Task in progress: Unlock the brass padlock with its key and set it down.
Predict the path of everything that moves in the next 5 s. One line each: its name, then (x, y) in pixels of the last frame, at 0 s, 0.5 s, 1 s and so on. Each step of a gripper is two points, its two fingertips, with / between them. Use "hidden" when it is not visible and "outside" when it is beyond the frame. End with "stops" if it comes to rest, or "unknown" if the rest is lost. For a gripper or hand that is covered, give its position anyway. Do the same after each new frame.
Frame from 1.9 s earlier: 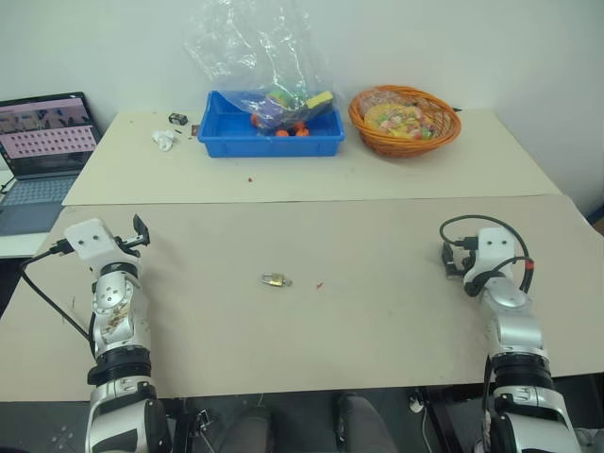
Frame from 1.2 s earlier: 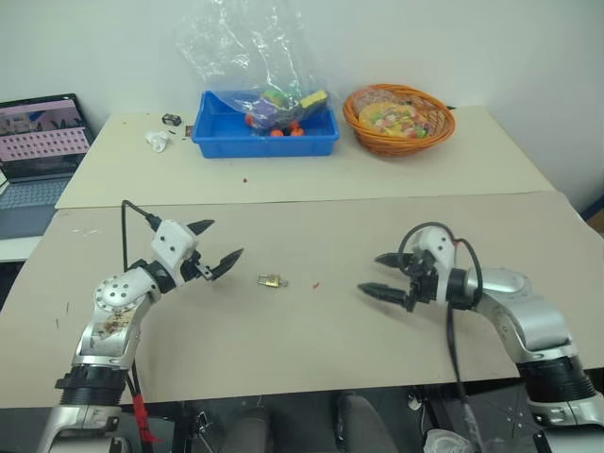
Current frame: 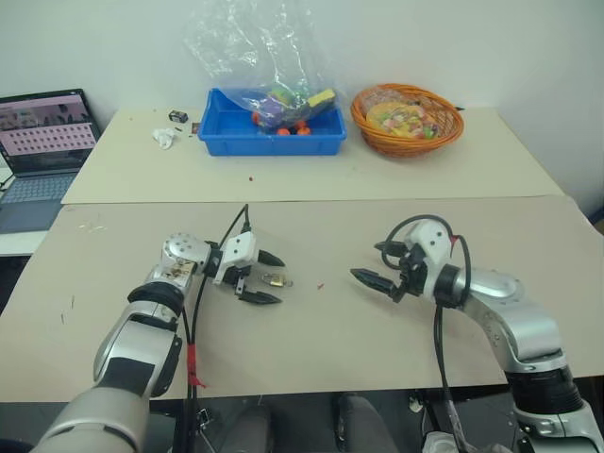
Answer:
brass padlock: (274, 279) (274, 279) (274, 279) (280, 280) (290, 263) stops
small metal key: (287, 282) (287, 282) (287, 282) (294, 282) (304, 263) stops
left gripper: (282, 301)/(286, 265) (271, 298)/(273, 263) (279, 297)/(281, 266) (286, 288)/(285, 273) (295, 270)/(294, 255) (298, 273)/(297, 258) (298, 274)/(297, 259) (297, 274)/(297, 259) stops
right gripper: (350, 270)/(374, 245) (354, 266)/(378, 243) (357, 267)/(382, 244) (358, 266)/(385, 244) (344, 262)/(368, 241) (324, 267)/(340, 247) (310, 274)/(325, 253) (309, 270)/(315, 263) (307, 267)/(310, 265) (301, 262)/(305, 261) (294, 256)/(298, 257)

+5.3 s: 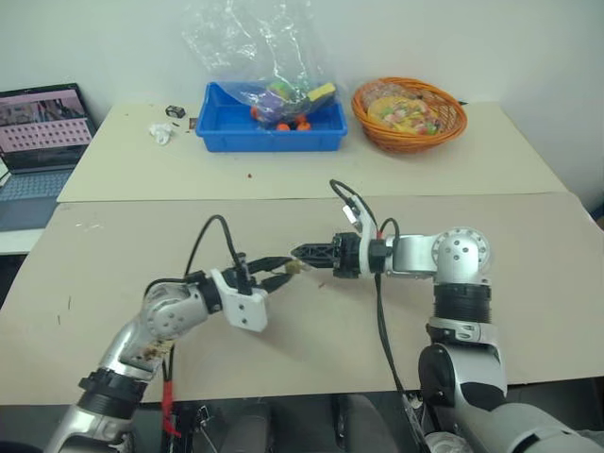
brass padlock: (290, 268) (296, 271) (295, 271) (295, 271) (295, 272) (297, 270) (302, 268) (305, 268) (307, 276) (305, 285) (299, 290)
left gripper: (293, 274)/(293, 259) (302, 277)/(301, 262) (301, 277)/(299, 261) (301, 277)/(299, 262) (300, 277)/(299, 262) (301, 282)/(299, 268) (301, 287)/(299, 280) (302, 290)/(300, 286) (301, 288)/(299, 285) (300, 286)/(299, 283) (299, 284)/(298, 280)
right gripper: (291, 252)/(294, 254) (289, 260)/(294, 262) (291, 269)/(295, 272) (291, 270)/(295, 272) (291, 271)/(295, 273) (294, 270)/(298, 272) (300, 267)/(303, 270) (303, 268)/(306, 270) (305, 277)/(308, 277) (304, 286)/(306, 285) (298, 292)/(301, 289)

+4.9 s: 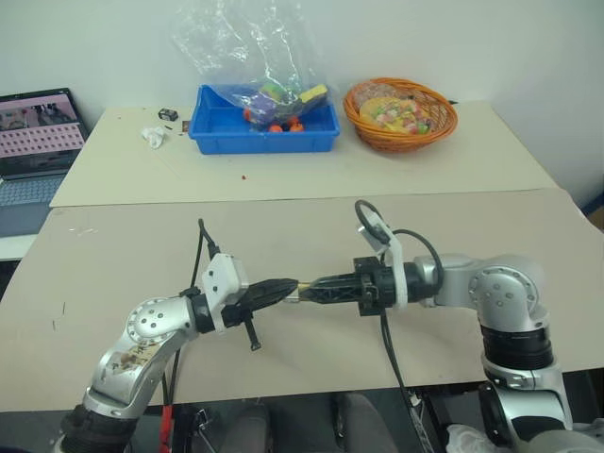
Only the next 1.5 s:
brass padlock: (300, 292) (297, 283) (302, 257) (314, 271)
right gripper: (299, 294)/(302, 292) (295, 282)/(298, 281) (301, 254)/(304, 255) (313, 270)/(315, 269)

